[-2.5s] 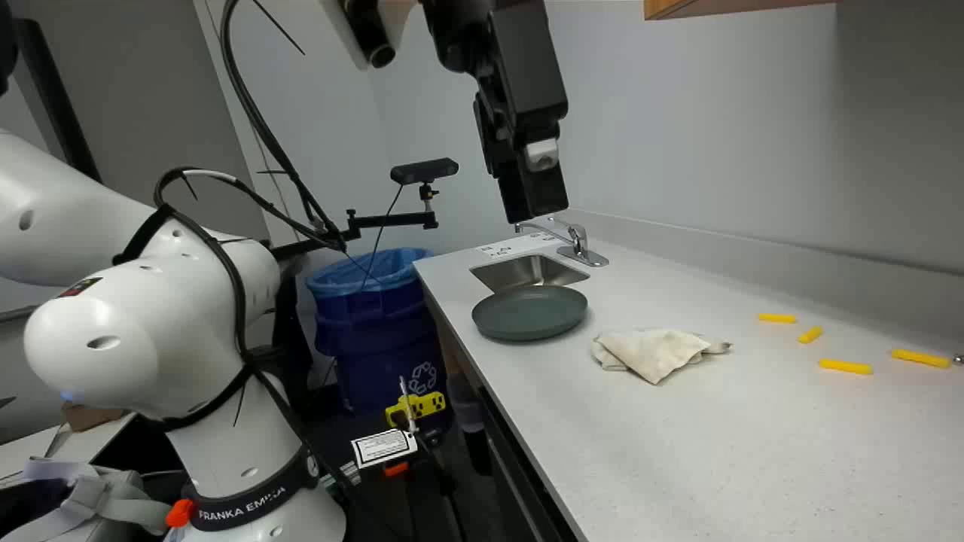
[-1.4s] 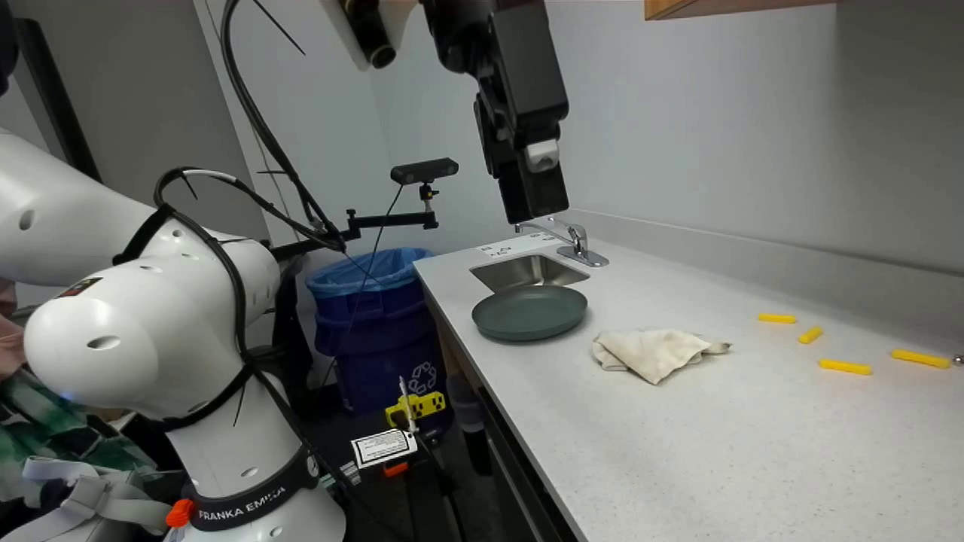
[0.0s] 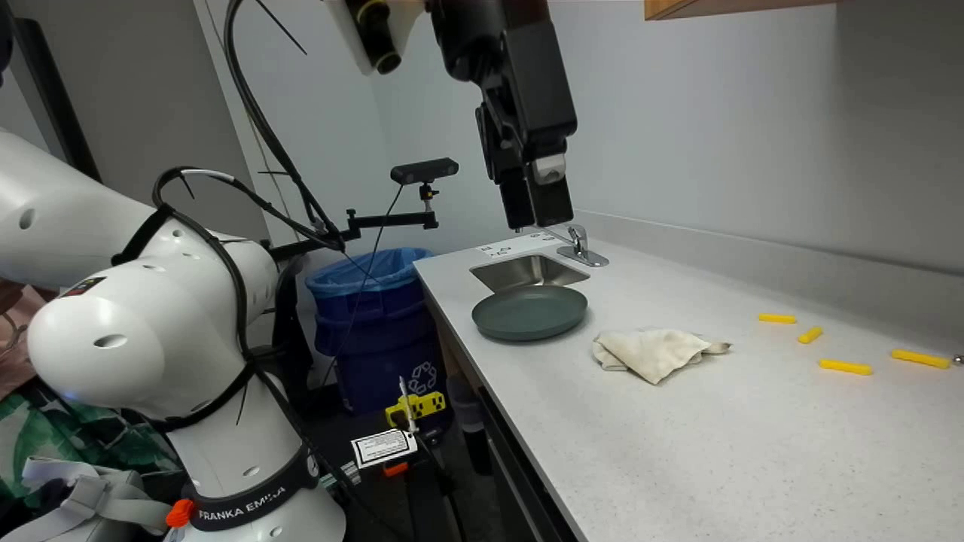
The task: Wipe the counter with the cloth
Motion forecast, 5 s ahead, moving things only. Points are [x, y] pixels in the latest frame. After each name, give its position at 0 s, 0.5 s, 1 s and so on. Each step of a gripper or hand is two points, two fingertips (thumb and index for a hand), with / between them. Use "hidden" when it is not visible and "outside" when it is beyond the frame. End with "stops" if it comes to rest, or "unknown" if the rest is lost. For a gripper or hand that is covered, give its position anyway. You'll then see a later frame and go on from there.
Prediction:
gripper: [556, 220]/[525, 226] [559, 218]/[525, 226] [551, 232]/[514, 229] [572, 244]/[533, 233] [567, 259]/[530, 244] [567, 262]/[530, 246] [596, 265]/[557, 250] [634, 284]/[594, 269] [648, 331]/[608, 312] [651, 352]/[612, 331] [660, 349]/[622, 328]

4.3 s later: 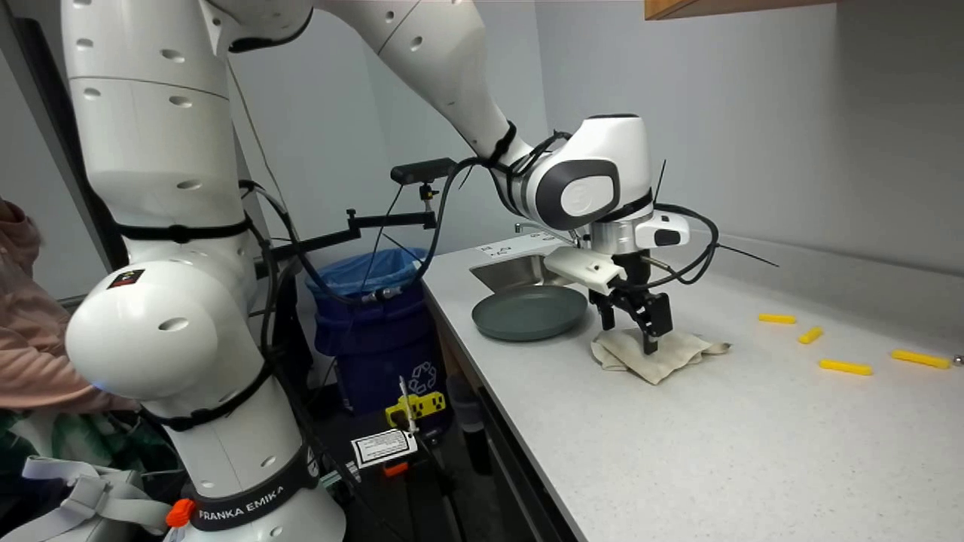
off-white cloth: [655, 352] [655, 352] [646, 345] [636, 336] [624, 330] [647, 342] [719, 375] [712, 366] [703, 362] [697, 361] [706, 369]
human hand: outside outside outside outside outside [133, 400]/[145, 411] [125, 400]/[138, 410] outside outside outside [114, 408]/[133, 413]
gripper: [649, 351]/[610, 330] [657, 347]/[619, 327] [656, 359]/[626, 341] [643, 348]/[634, 343] [611, 328]/[607, 326] [635, 344]/[631, 342] [706, 377]/[701, 373] [709, 371]/[704, 367] [628, 330]/[624, 327] [638, 333]/[634, 331] [716, 382]/[711, 378]

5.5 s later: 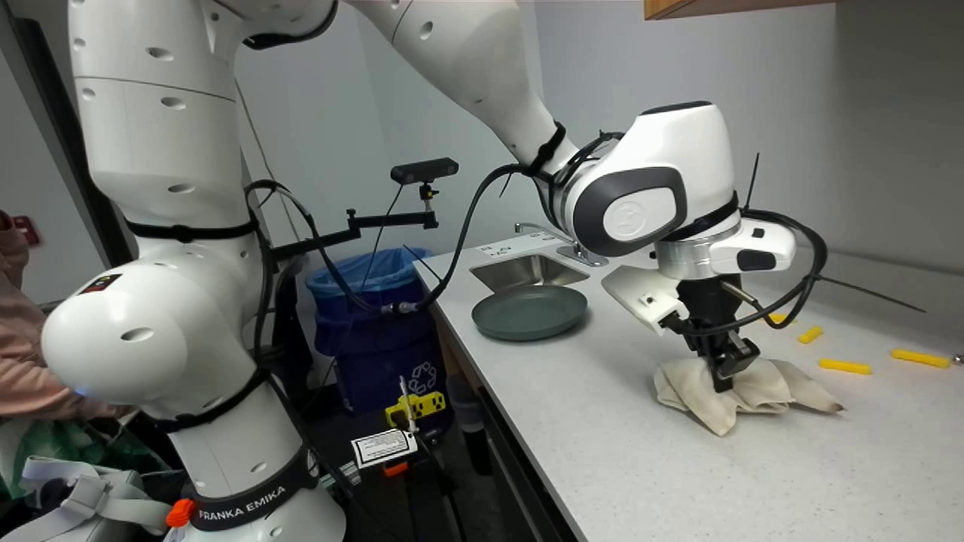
off-white cloth: [738, 390] [652, 349] [645, 352] [688, 400] [678, 423] [613, 373] [583, 357] [615, 394] [603, 404] [580, 394] [571, 366]
human hand: outside outside [96, 408]/[117, 417] [51, 415]/[81, 426] [83, 391]/[99, 405] outside [88, 390]/[105, 401] [30, 413]/[59, 425] outside outside [105, 373]/[119, 384]
gripper: [723, 389]/[718, 385] [630, 345]/[626, 342] [630, 347]/[625, 344] [683, 409]/[679, 404] [669, 433]/[665, 428] [594, 369]/[591, 366] [574, 360]/[571, 357] [611, 402]/[607, 397] [616, 441]/[612, 435] [562, 388]/[559, 385] [554, 363]/[550, 360]

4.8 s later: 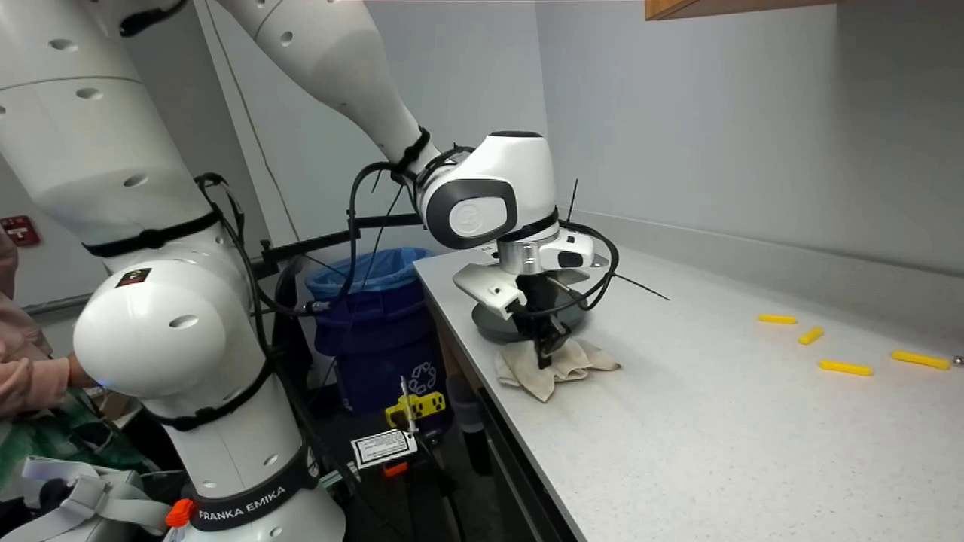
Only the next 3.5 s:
off-white cloth: [553, 364] [598, 369] [619, 363] [638, 357] [652, 352] stops
human hand: [98, 361]/[111, 372] [115, 391]/[130, 402] outside outside outside outside outside outside
gripper: [544, 365]/[541, 362] [587, 370]/[583, 367] [636, 343]/[631, 340] [649, 312]/[633, 304] [647, 295]/[609, 278] [626, 247]/[584, 234] [605, 211]/[562, 201] [594, 209]/[552, 200]

